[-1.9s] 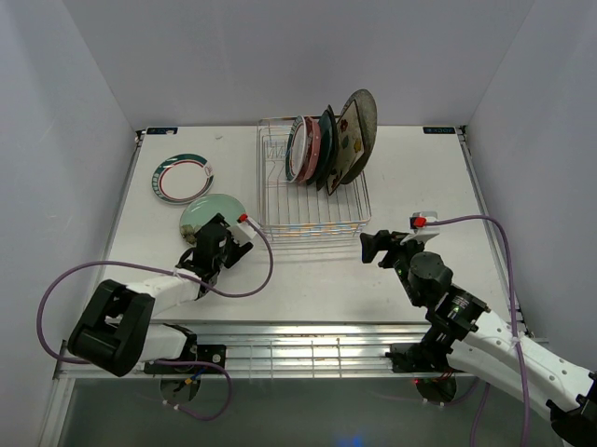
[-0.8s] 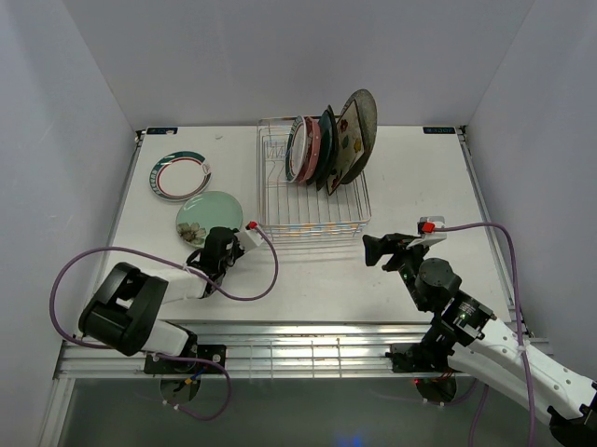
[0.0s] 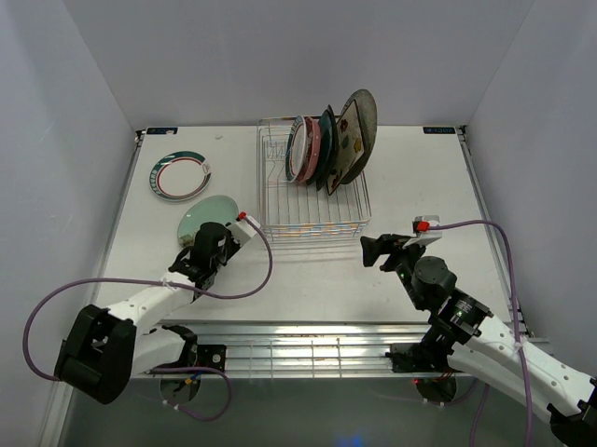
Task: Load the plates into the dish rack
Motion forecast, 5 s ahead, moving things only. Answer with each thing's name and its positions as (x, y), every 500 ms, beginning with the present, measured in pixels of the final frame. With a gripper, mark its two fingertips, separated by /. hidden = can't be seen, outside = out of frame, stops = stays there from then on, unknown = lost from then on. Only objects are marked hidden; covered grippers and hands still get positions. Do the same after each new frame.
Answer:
pale green flower plate: (208, 223) (207, 223) hidden hidden hidden hidden (226, 142) (235, 137) (247, 127) (257, 121) (271, 125)
robot's left gripper: (225, 237)/(226, 239) (224, 233)/(225, 234) (219, 223)/(221, 224) (219, 215)/(221, 216) (220, 199)/(222, 200) (220, 176)/(222, 177) (227, 146)/(229, 146) (239, 122)/(241, 123) (260, 114)/(262, 114) (267, 106)/(269, 106) (278, 106)/(280, 106)

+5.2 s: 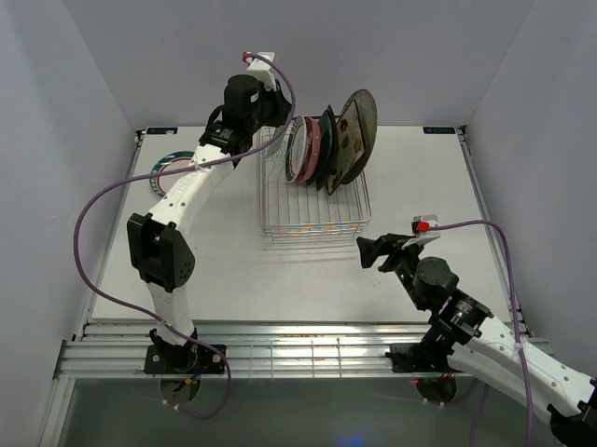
pale green flower plate: (278, 126) (281, 140) (278, 148) (281, 147) (285, 145) (289, 147) (291, 147) (290, 148) stops
robot's left gripper: (289, 105)/(291, 105) (290, 112)/(292, 112) (284, 120)/(286, 120) (287, 118)/(288, 118) (288, 115)/(290, 115) (290, 114)/(292, 114) (292, 119)/(294, 118) (291, 116)/(293, 115) (284, 122)/(285, 122) (289, 123)/(290, 122) (288, 125)/(290, 124)

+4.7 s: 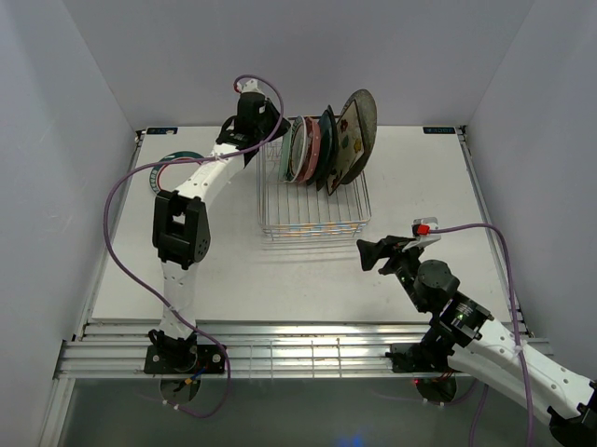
robot's left gripper: (289, 125)/(290, 124) (288, 125)/(291, 124) (290, 121)/(299, 116) (255, 112)/(273, 105) (220, 129)/(243, 121) (205, 141)/(233, 144) (201, 153)/(228, 163) (200, 164)/(224, 175) (196, 168)/(219, 180) (192, 168)/(214, 180) (189, 173)/(209, 184)

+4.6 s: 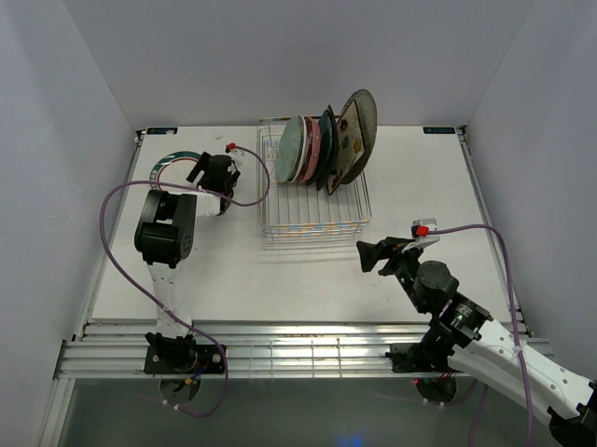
white plate with green and red rim: (180, 176) (180, 176) (180, 176) (177, 175) (174, 175) (174, 176) (172, 173) (166, 166) (168, 152) (186, 141) (209, 133)
robot's left gripper: (192, 172)/(213, 184) (189, 173)/(208, 184) (191, 175)/(205, 183) (195, 178)/(201, 182) (198, 180)/(198, 180) (202, 183)/(202, 183) (199, 179)/(199, 180) (194, 175)/(194, 175) (195, 156)/(195, 157) (213, 141)/(213, 141) (226, 135)/(226, 135)

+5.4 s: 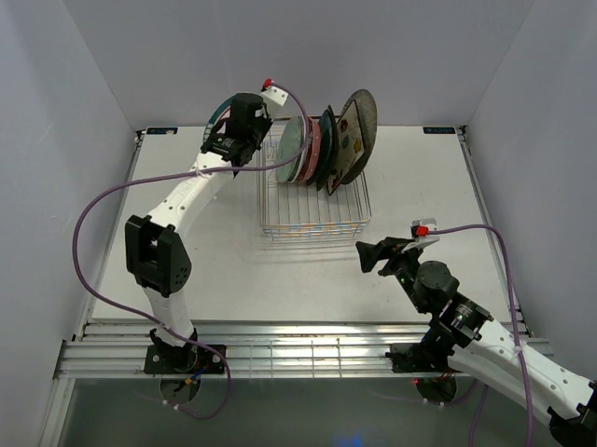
white plate with green and red rim: (229, 125) (259, 119) (275, 123) (281, 129) (278, 134) (275, 139) (275, 145) (273, 144) (275, 150) stops
robot's left gripper: (250, 127)/(251, 127) (274, 119)/(274, 119) (284, 118)/(285, 118) (285, 127)/(285, 127) (275, 123)/(276, 123) (277, 127)/(277, 127) (277, 133)/(277, 133) (276, 133)/(277, 133) (277, 137)/(278, 137) (276, 131)/(286, 129) (266, 134)/(290, 131)

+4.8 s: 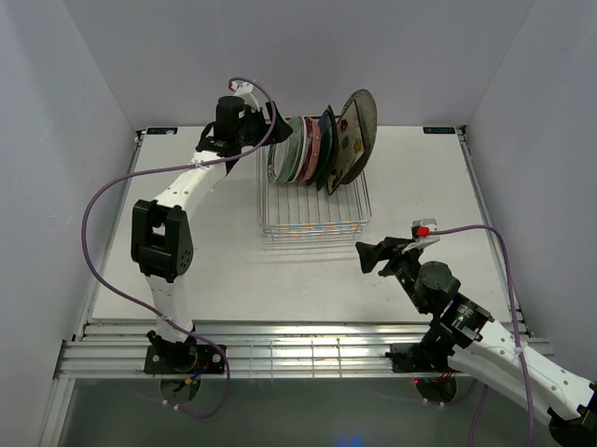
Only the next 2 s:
robot's left gripper: (270, 133)/(291, 130) (248, 138)/(274, 139) (222, 176)/(250, 182) (211, 185)/(241, 194) (207, 188)/(238, 199)

